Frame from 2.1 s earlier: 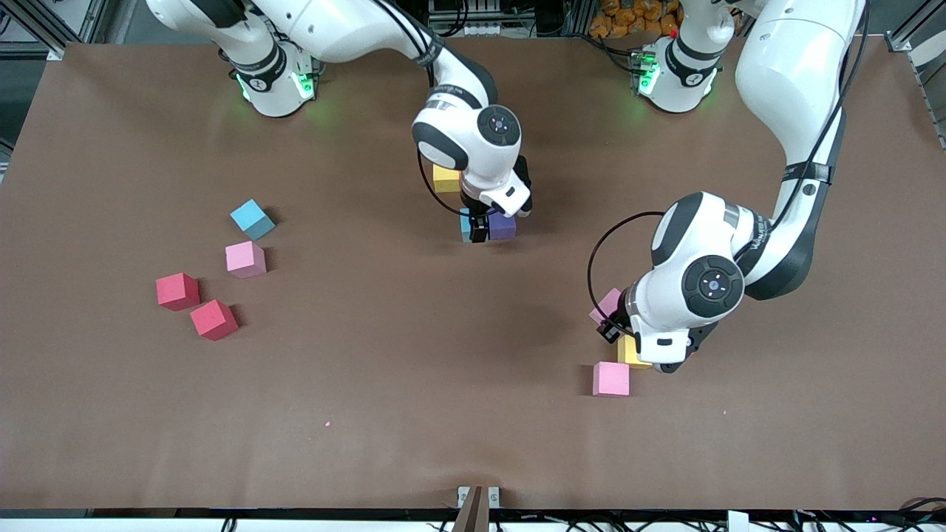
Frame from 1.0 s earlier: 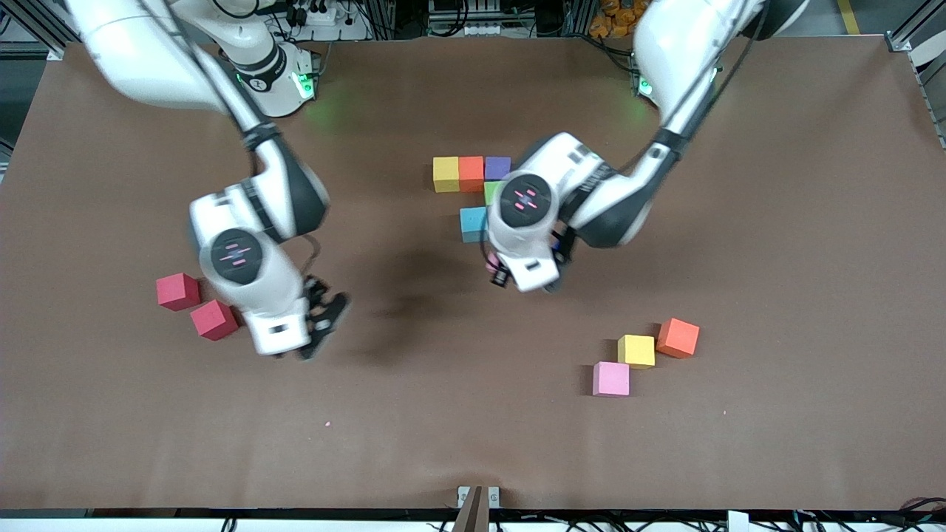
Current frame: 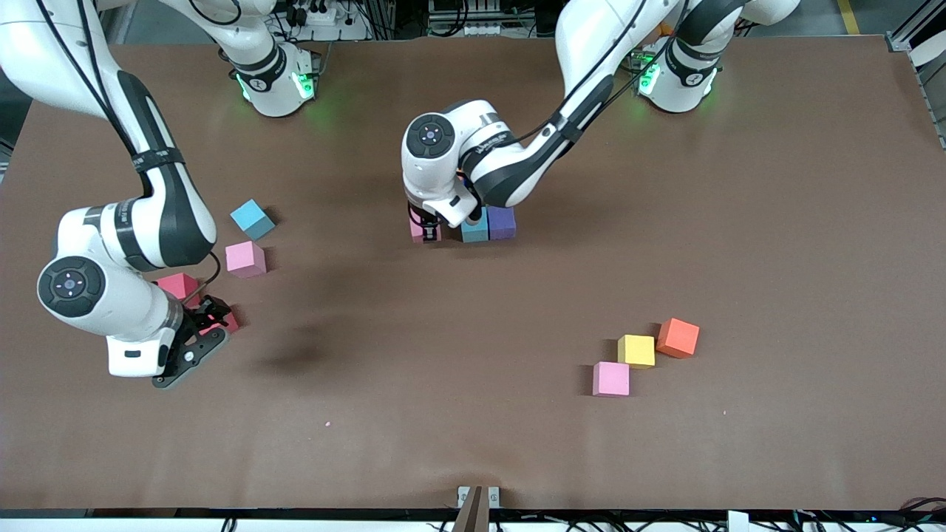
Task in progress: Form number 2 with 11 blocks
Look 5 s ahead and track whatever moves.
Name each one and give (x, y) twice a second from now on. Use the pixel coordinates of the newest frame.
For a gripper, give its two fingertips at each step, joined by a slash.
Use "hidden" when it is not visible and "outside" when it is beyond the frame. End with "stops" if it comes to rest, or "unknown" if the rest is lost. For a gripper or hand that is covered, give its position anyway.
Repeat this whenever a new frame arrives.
pink block: (424, 225) (429, 225) (435, 225) (441, 225) (448, 226) stops
robot's left gripper: (428, 236)/(426, 212) (434, 229)/(433, 206) (438, 234)/(439, 212) (444, 234)/(445, 212) (450, 238)/(451, 209) (442, 241)/(443, 206) (473, 268)/(479, 229) (533, 309)/(553, 270) (579, 329)/(613, 303) (607, 336)/(650, 325) (602, 348)/(647, 347)
robot's right gripper: (182, 356)/(222, 324) (175, 356)/(214, 325) (175, 356)/(215, 325) (180, 359)/(220, 325) (170, 358)/(211, 325) (168, 346)/(207, 321) (168, 335)/(205, 312) (180, 328)/(215, 305) (187, 325)/(221, 303) stops

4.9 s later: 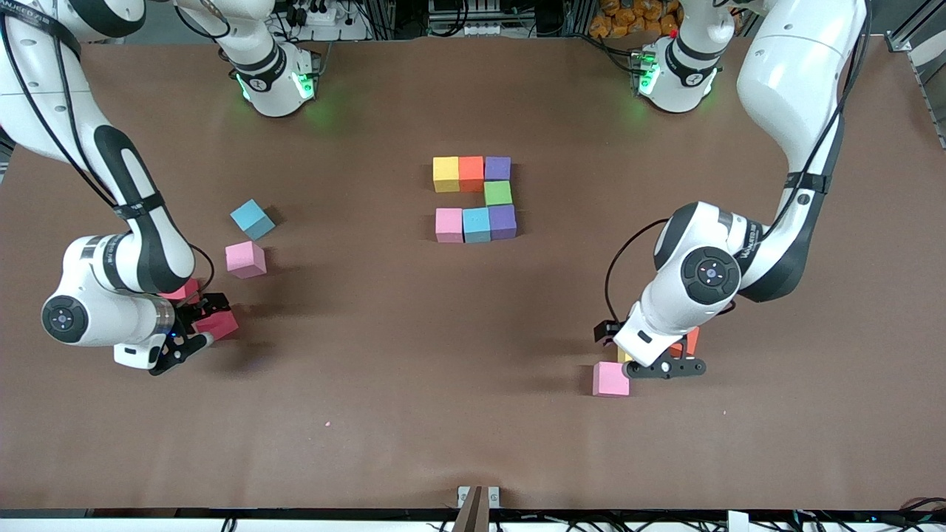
red block: (216, 322) (223, 326) (229, 329) (249, 332) (297, 329) (358, 312) (412, 286) (432, 271) (448, 259) stops
robot's left gripper: (605, 343)/(650, 341) (595, 362)/(638, 363) (614, 365)/(657, 370) (614, 363)/(656, 369) (617, 359)/(659, 364) (619, 356)/(660, 361) (619, 353)/(658, 356) (624, 353)/(653, 355) (625, 352)/(650, 353) (618, 344)/(641, 342) (613, 342)/(637, 340)
robot's right gripper: (192, 328)/(225, 307) (201, 329)/(231, 309) (211, 330)/(231, 316) (234, 339)/(255, 323) (283, 333)/(305, 319) (348, 310)/(372, 300) (405, 278)/(429, 271) (428, 265)/(452, 261) (437, 255)/(462, 254) stops

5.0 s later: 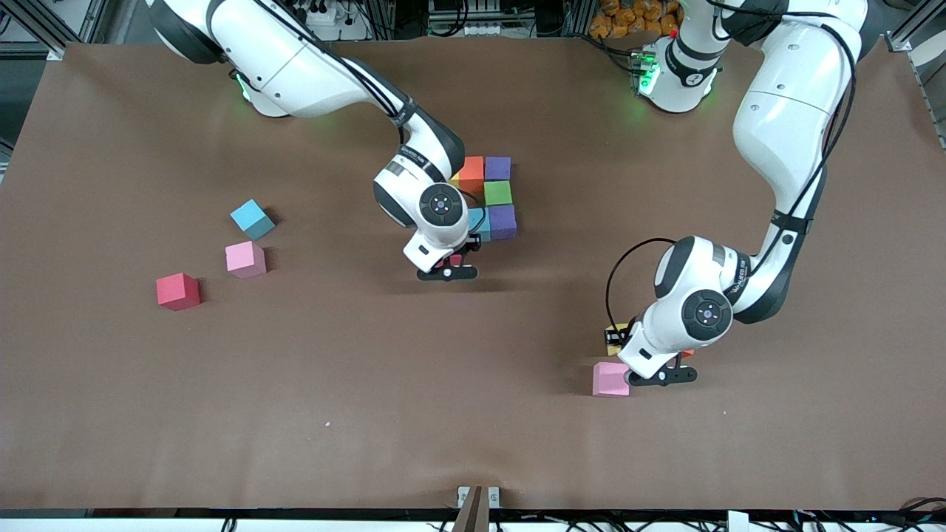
yellow block: (624, 340) (606, 337) (575, 335) (538, 327) (505, 320) (490, 314) (480, 308) (470, 301) (462, 295) stops
robot's left gripper: (613, 342)/(637, 340) (595, 339)/(618, 335) (564, 336)/(587, 331) (519, 326)/(541, 320) (493, 318)/(516, 312) (474, 315)/(496, 309) (459, 311)/(480, 305) (448, 300)/(470, 295) (449, 292)/(471, 289) stops
robot's right gripper: (435, 252)/(462, 251) (429, 258)/(467, 258) (406, 289)/(446, 293) (376, 302)/(417, 306) (356, 304)/(399, 306) (357, 304)/(399, 305) (334, 310)/(377, 309) (318, 314)/(360, 312) stops

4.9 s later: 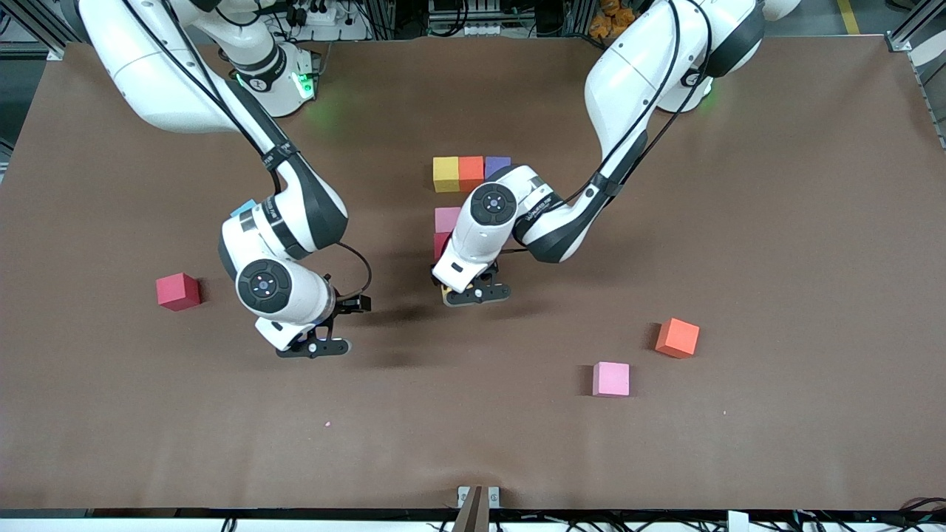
red block: (177, 291) (177, 291) (177, 291) (178, 291) (180, 293) (180, 293) (180, 294) (180, 294) (185, 296) (220, 299) (292, 291)
robot's left gripper: (445, 286)/(466, 284) (445, 285)/(466, 282) (444, 281)/(465, 278) (444, 280)/(465, 278) (442, 277)/(464, 275) (435, 276)/(472, 272) (440, 285)/(481, 279) (520, 320)/(561, 306) (586, 340)/(630, 337) (604, 356)/(647, 358) (600, 372)/(642, 374)
robot's right gripper: (316, 310)/(359, 308) (268, 325)/(310, 320) (211, 322)/(252, 313) (172, 315)/(210, 301) (153, 305)/(188, 285) (153, 304)/(189, 283) (147, 302)/(184, 282) (152, 298)/(188, 280) (161, 295)/(185, 283) (201, 299)/(226, 290) (262, 292)/(288, 289)

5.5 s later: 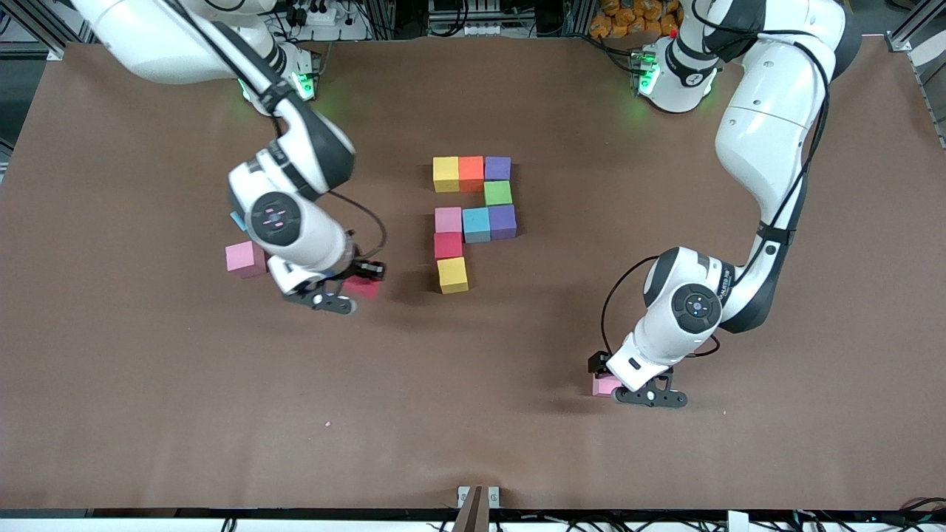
red block: (361, 284) (431, 270) (474, 267) (480, 270) stops
pink block: (610, 378) (610, 378) (610, 378) (616, 377) (624, 376) (633, 371) (637, 362) (624, 354) (610, 332) (602, 304) (594, 276)
robot's left gripper: (598, 376)/(640, 379) (596, 377)/(638, 380) (594, 377)/(634, 381) (597, 378)/(629, 381) (608, 382)/(635, 384) (622, 369)/(648, 371) (629, 359)/(657, 361) (611, 352)/(639, 354) (607, 331)/(633, 342) (600, 295)/(623, 309) (586, 266)/(604, 284)
robot's right gripper: (347, 272)/(373, 277) (427, 251)/(447, 265) (471, 249)/(486, 268) (479, 253)/(487, 276) (484, 253)/(491, 276) (477, 262)/(483, 284) (478, 264)/(484, 286) (476, 265)/(482, 287) (473, 258)/(483, 293) (445, 267)/(458, 304) (356, 301)/(381, 335)

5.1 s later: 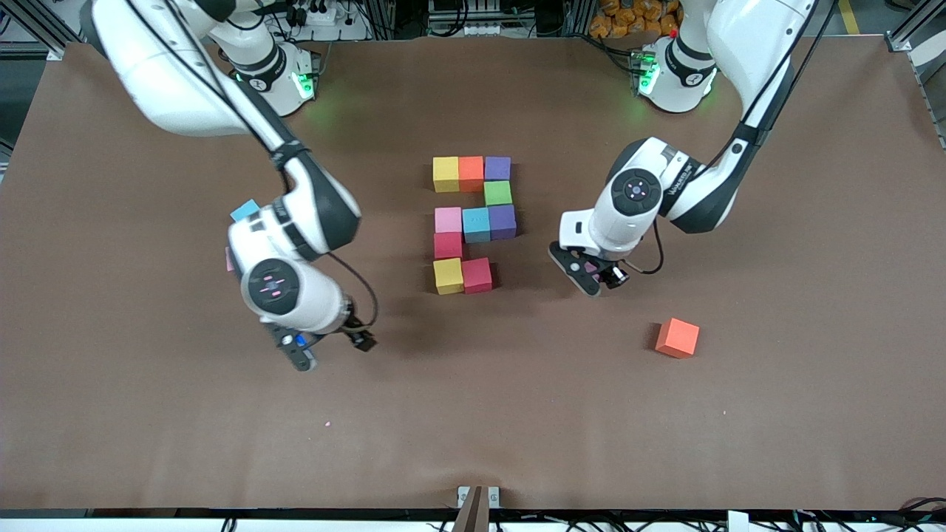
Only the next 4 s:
pink block: (593, 270) (578, 273) (564, 275) (548, 277) (529, 274) (513, 274) (508, 274) stops
robot's left gripper: (581, 263)/(598, 281) (569, 260)/(582, 280) (566, 260)/(576, 280) (544, 266)/(552, 286) (525, 261)/(532, 282) (512, 262)/(518, 283) (507, 264)/(513, 285) stops
robot's right gripper: (338, 303)/(365, 336) (253, 296)/(293, 317) (218, 269)/(265, 276) (162, 250)/(213, 246) (124, 226)/(180, 217) (114, 213)/(170, 205) stops

